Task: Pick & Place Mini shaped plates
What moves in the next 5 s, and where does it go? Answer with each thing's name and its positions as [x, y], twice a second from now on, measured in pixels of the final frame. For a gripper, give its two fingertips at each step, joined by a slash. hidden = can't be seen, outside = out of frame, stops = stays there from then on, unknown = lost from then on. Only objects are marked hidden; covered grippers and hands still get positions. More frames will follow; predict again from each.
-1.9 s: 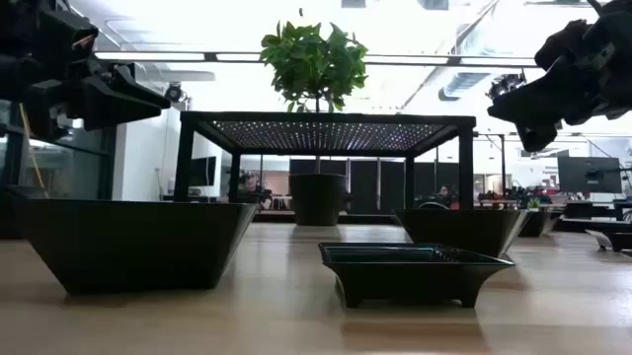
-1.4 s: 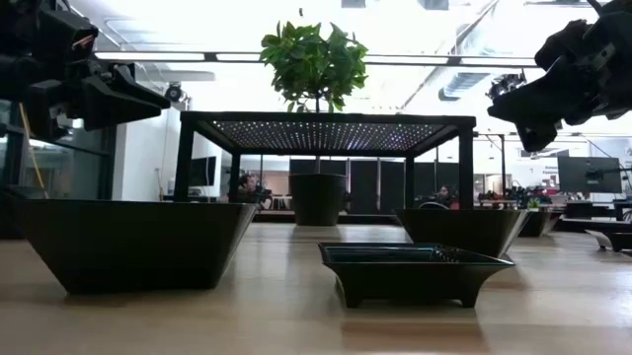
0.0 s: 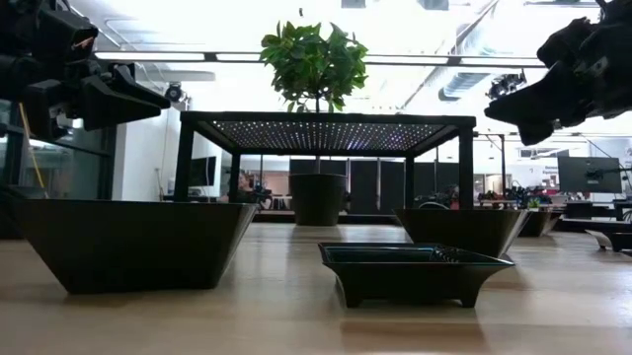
robot's right gripper: [488, 110]/[484, 114] [477, 100]/[476, 105] [495, 62]/[499, 65] [473, 88]/[478, 90] [441, 147]/[447, 149] [421, 170]/[421, 170] [427, 199]/[422, 197] [429, 215]/[420, 211] [427, 224]/[419, 220] [428, 223]/[421, 221] [429, 223]/[428, 222]

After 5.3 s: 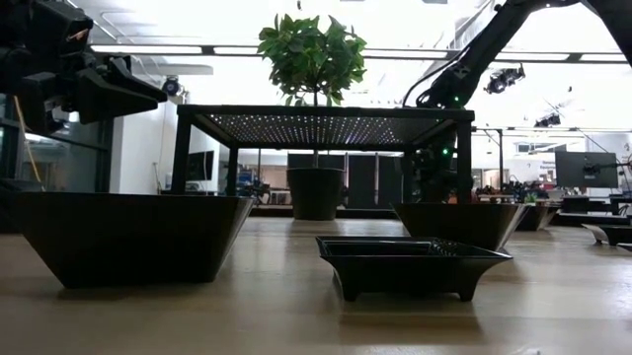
small black mini dish: hidden hidden [417, 193] [413, 168] [408, 142] [404, 122] [402, 126] [400, 128] hidden hidden hidden
robot's right gripper: [430, 222]/[429, 222] [428, 209]/[428, 209] [424, 186]/[424, 186] [420, 147]/[420, 147] [422, 122]/[422, 122] [412, 125]/[412, 125] [405, 127]/[405, 127] [404, 135]/[404, 135] [404, 135]/[403, 135] [408, 124]/[404, 123] [459, 109]/[457, 113]

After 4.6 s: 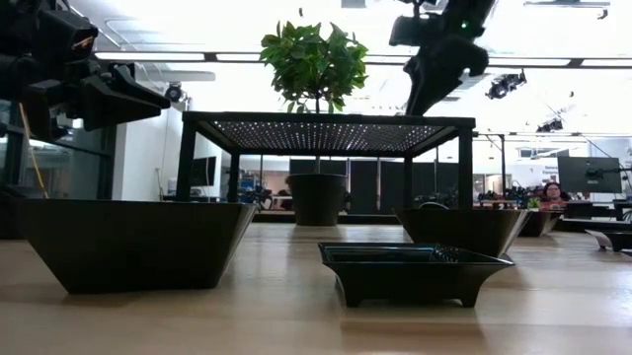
robot's right gripper: [411, 120]/[407, 120] [476, 110]/[476, 115] [557, 119]/[559, 124] outside outside [630, 232]/[629, 235] [630, 233]/[630, 233] [620, 196]/[620, 196] outside/[628, 224] outside/[624, 239] outside/[630, 239]

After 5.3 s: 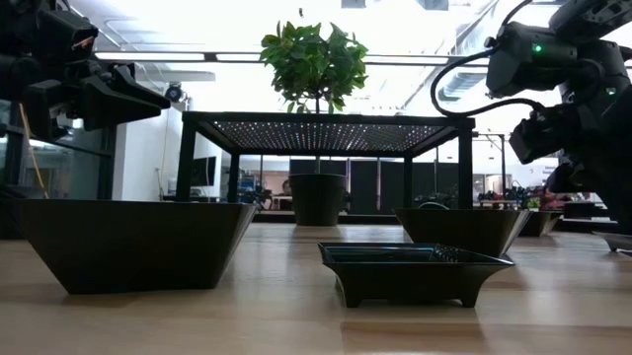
black square footed mini plate: [622, 242] [608, 187] [539, 114] [461, 89] [403, 102] [390, 110] [389, 116] [387, 123] stops
robot's right gripper: outside [618, 178]/[618, 178] [554, 96]/[554, 96] [452, 68]/[452, 68] [406, 93]/[406, 93] [392, 103]/[392, 103] [398, 119]/[398, 119] [401, 122]/[401, 122] [401, 122]/[401, 122] [401, 123]/[401, 123] [396, 121]/[402, 128]

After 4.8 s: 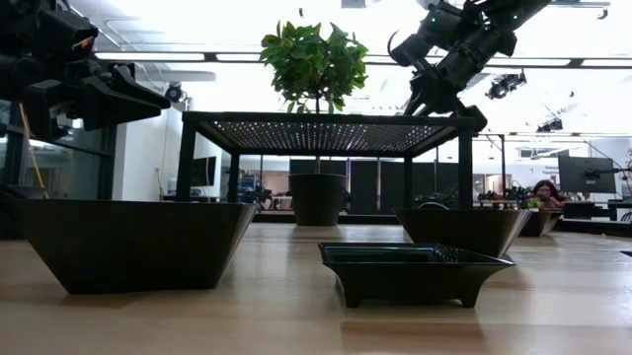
robot's right gripper: [400, 122]/[402, 124] [394, 115]/[400, 124] [406, 94]/[411, 103] [455, 103]/[461, 110] [521, 132]/[527, 135] [534, 154]/[542, 154] [505, 186]/[514, 186] [502, 211]/[510, 209] [505, 221]/[513, 219] stops

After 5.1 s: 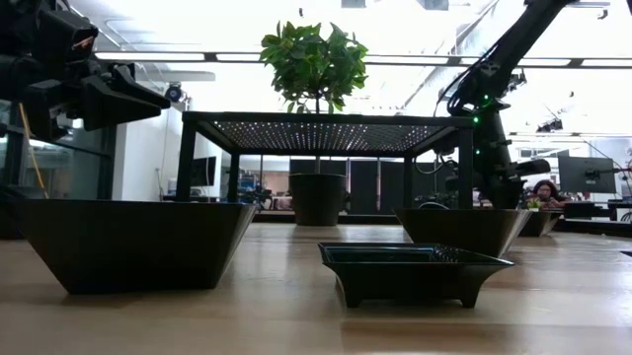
black curved mini plate: hidden hidden hidden [496, 170] [492, 125] [468, 96] [403, 73] [341, 84] [326, 102] [328, 111] [330, 115]
robot's right gripper: [511, 222]/[512, 221] [501, 212]/[501, 212] [489, 193]/[489, 193] [479, 159]/[479, 159] [478, 110]/[478, 110] [482, 79]/[482, 79] [430, 64]/[430, 64] [356, 86]/[356, 86] [346, 103]/[346, 103] [352, 111]/[352, 111] [354, 116]/[354, 116]

